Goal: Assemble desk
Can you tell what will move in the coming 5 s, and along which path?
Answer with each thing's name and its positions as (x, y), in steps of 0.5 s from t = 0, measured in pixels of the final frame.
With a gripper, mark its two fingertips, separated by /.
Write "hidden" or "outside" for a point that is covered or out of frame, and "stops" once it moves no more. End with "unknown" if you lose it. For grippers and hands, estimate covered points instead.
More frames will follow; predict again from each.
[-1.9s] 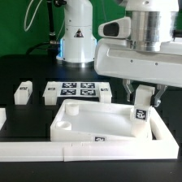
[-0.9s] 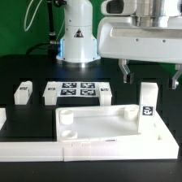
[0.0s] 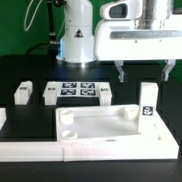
white desk leg: (105, 93) (105, 93) (105, 93) (105, 93) (105, 93) (105, 93) (105, 93) (105, 93) (105, 92) (105, 90) (99, 80)
gripper: (127, 81)/(159, 80) (109, 83)/(136, 81) (106, 82)/(133, 80) (93, 85)/(117, 85) (92, 88)/(115, 89) (91, 89)/(114, 89) (95, 94)/(118, 96) (98, 95)/(115, 96) (101, 95)/(111, 96) (100, 88)/(110, 89) (88, 73)/(100, 73)

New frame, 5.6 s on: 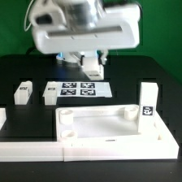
white desk leg: (93, 69) (88, 73) (75, 81) (71, 87) (68, 92) (68, 97) (68, 103) (68, 108) stops
gripper: (85, 64)/(98, 63) (80, 62)/(93, 61) (67, 64)/(82, 64) (65, 69)/(80, 70) (61, 74)/(76, 75) (62, 87)/(77, 88) (63, 93)/(78, 94) (63, 92)/(77, 94) (54, 92)/(86, 94) (53, 86)/(87, 87) (51, 96)/(84, 96)

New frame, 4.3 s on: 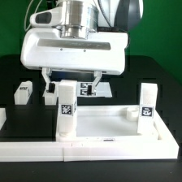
white desk top: (106, 125) (106, 125) (106, 125) (107, 125) (108, 125) (109, 126) stops
white desk leg: (147, 110) (147, 110) (147, 110) (149, 109) (151, 110) (151, 110) (151, 110) (151, 110) (151, 111) stops
white desk leg: (68, 108) (68, 108) (69, 108) (70, 109) (71, 110) stops
gripper: (54, 92)/(87, 94) (52, 91)/(86, 92) (53, 97)/(83, 98) (62, 98)/(74, 100) (66, 97)/(67, 101) (63, 96)/(77, 103) (60, 97)/(86, 101) (58, 99)/(86, 97) (65, 98)/(78, 99) (72, 98)/(74, 103) (69, 96)/(77, 106)

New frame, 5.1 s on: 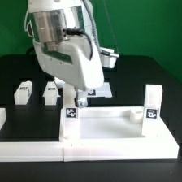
gripper: (65, 97)/(79, 105) (58, 99)/(85, 103) (59, 101)/(85, 102) (65, 100)/(76, 103) (70, 100)/(69, 106) (64, 101)/(76, 109) (59, 103)/(82, 108) (58, 105)/(86, 106) (62, 105)/(75, 107) (69, 102)/(69, 108) (68, 101)/(73, 111)

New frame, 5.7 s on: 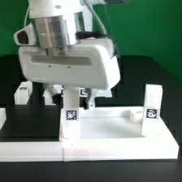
gripper: (59, 103)/(87, 107) (64, 104)/(84, 104) (64, 102)/(74, 105) (67, 100)/(66, 106) (70, 100)/(65, 107) (72, 99)/(62, 109) (89, 84)/(80, 96) (97, 84)/(89, 97) (107, 82)/(103, 96) (105, 80)/(104, 94) (105, 94)/(106, 109)

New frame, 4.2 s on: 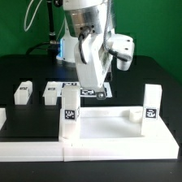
white desk top: (109, 126) (109, 126) (109, 126) (109, 126) (109, 126) (109, 127) (109, 127) (105, 123) (99, 120) (110, 120) (114, 119)
white desk leg: (151, 111) (151, 111) (151, 111) (151, 111) (151, 112) (151, 112) (151, 112) (144, 103) (136, 91) (135, 85) (125, 82)
white desk leg: (71, 112) (71, 112) (71, 112) (71, 112) (70, 112) (70, 112) (70, 112) (84, 112) (102, 111) (131, 111) (147, 108)
gripper: (107, 82)/(103, 96) (103, 82)/(104, 97) (104, 101)/(103, 112) (100, 106)/(102, 117) (101, 109)/(102, 114) (101, 111)/(102, 112) (101, 111)/(102, 112) (85, 108)/(86, 108) (77, 107)/(78, 108) (85, 118)/(87, 118) (83, 119)/(86, 119)

